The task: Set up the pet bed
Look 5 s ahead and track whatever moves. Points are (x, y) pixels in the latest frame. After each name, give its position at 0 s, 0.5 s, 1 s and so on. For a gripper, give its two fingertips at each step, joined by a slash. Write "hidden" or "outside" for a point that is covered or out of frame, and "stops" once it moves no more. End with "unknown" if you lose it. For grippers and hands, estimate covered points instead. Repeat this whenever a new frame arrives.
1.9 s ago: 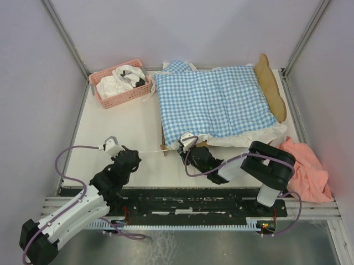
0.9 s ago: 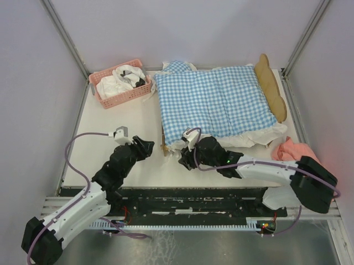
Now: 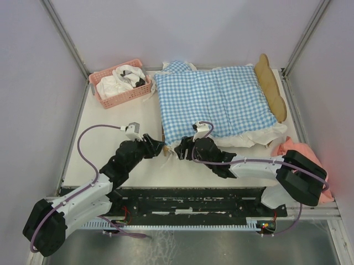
robot's left gripper: (157, 143)/(163, 142) (157, 145)/(163, 144) (156, 146)/(163, 146) (163, 154)/(171, 153) (168, 154)/(176, 152) (168, 151)/(174, 150) (160, 150)/(165, 148) (166, 156)/(173, 154) (166, 152)/(173, 151) (169, 154)/(172, 153) (165, 151)/(165, 151)
robot's right gripper: (176, 148)/(187, 145) (167, 149)/(174, 146) (181, 152)/(191, 147) (195, 139)/(209, 137) (194, 142)/(204, 144) (191, 148)/(196, 149) (191, 148)/(195, 149) (191, 148)/(195, 149) (192, 149)/(195, 150) (191, 149)/(199, 150) (210, 141)/(221, 144)

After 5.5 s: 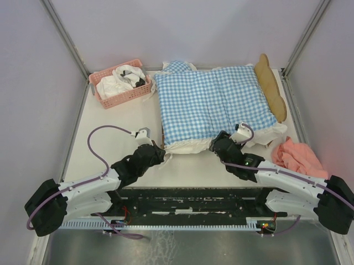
blue gingham mattress with white ruffle: (216, 109) (216, 109) (216, 109) (216, 109) (215, 108) (215, 108) (215, 109) (214, 109) (211, 111) (201, 116) (186, 121)
wooden pet bed frame: (222, 107) (222, 107) (222, 107) (222, 107) (221, 106) (221, 106) (221, 106) (221, 106) (218, 107) (208, 112) (193, 117)
robot's left gripper: (164, 151)/(164, 151) (164, 151)/(164, 151) (163, 151)/(163, 151) (163, 151)/(163, 151) (163, 151)/(163, 151) (162, 151)/(162, 151) (158, 150)/(161, 149) (157, 140)/(164, 139) (162, 139)/(162, 139) (147, 146)/(147, 146) (131, 150)/(131, 150)
robot's right gripper: (214, 141)/(226, 146) (223, 146)/(223, 146) (215, 143)/(223, 147) (217, 138)/(224, 144) (221, 138)/(221, 138) (224, 145)/(224, 145) (225, 146)/(229, 148) (224, 143)/(239, 147) (227, 144)/(244, 145) (224, 147)/(240, 147) (218, 155)/(231, 152)

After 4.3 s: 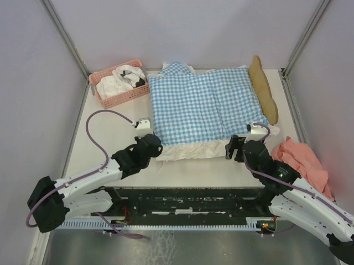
blue gingham mattress with white ruffle: (207, 114) (191, 119) (182, 121) (179, 121) (177, 122) (174, 122) stops
wooden pet bed frame: (214, 110) (198, 115) (189, 117) (185, 118) (182, 119) (180, 119) stops
robot's left gripper: (155, 142)/(155, 142) (137, 149)/(137, 149) (125, 148)/(125, 148) (112, 142)/(112, 142) (117, 136)/(131, 131) (165, 132)/(175, 136) (196, 138)/(204, 147) (218, 144)/(226, 157) (221, 146)/(224, 150) (216, 141)/(216, 141) (214, 150)/(214, 150)
robot's right gripper: (226, 146)/(243, 146) (219, 151)/(232, 149) (220, 157)/(233, 154) (230, 151)/(245, 149) (234, 146)/(241, 146) (229, 151)/(229, 151) (231, 145)/(231, 145) (224, 143)/(224, 143) (224, 142)/(224, 142) (231, 143)/(238, 144) (233, 138)/(237, 138)

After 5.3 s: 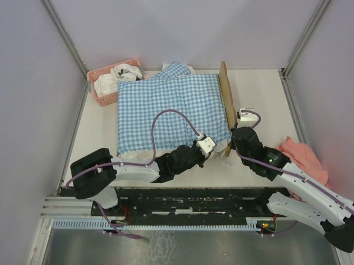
blue gingham mattress with white ruffle: (172, 119) (170, 118) (169, 118) (168, 117) (168, 117) (168, 117) (167, 117) (161, 116) stops
wooden pet bed frame: (177, 115) (175, 113) (175, 113) (175, 113) (175, 113) (175, 113) (174, 113) (166, 112) stops
robot's left gripper: (214, 149)/(214, 149) (210, 147)/(210, 147) (207, 140)/(207, 140) (204, 138)/(204, 138) (205, 138)/(205, 138) (205, 138)/(205, 138) (205, 138)/(205, 138) (203, 136)/(203, 136) stops
robot's right gripper: (234, 133)/(234, 133) (234, 128)/(235, 128) (230, 142)/(237, 142) (222, 153)/(231, 153) (220, 154)/(229, 154) (227, 156)/(234, 158) (219, 160)/(228, 162) (203, 160)/(208, 161) (214, 154)/(217, 155) (214, 158)/(218, 159) (204, 159)/(210, 160)

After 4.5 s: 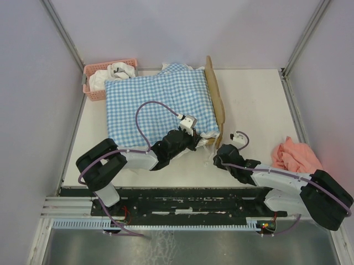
robot's right gripper: (214, 158)/(218, 159) (204, 159)/(210, 160) (209, 162)/(209, 162) (212, 155)/(212, 155) (213, 156)/(213, 156) (199, 161)/(204, 160) (214, 155)/(218, 155) (205, 156)/(210, 157) (198, 159)/(198, 159) (194, 158)/(197, 158) (210, 151)/(215, 152)

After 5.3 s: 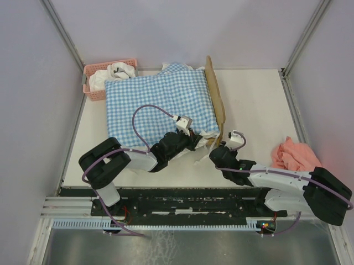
robot's right gripper: (216, 151)/(220, 152) (212, 152)/(217, 153) (205, 148)/(209, 150) (210, 152)/(210, 152) (218, 156)/(218, 156) (215, 156)/(218, 157) (214, 155)/(217, 156) (215, 151)/(218, 153) (213, 151)/(216, 153) (212, 152)/(215, 154) (218, 153)/(218, 153)

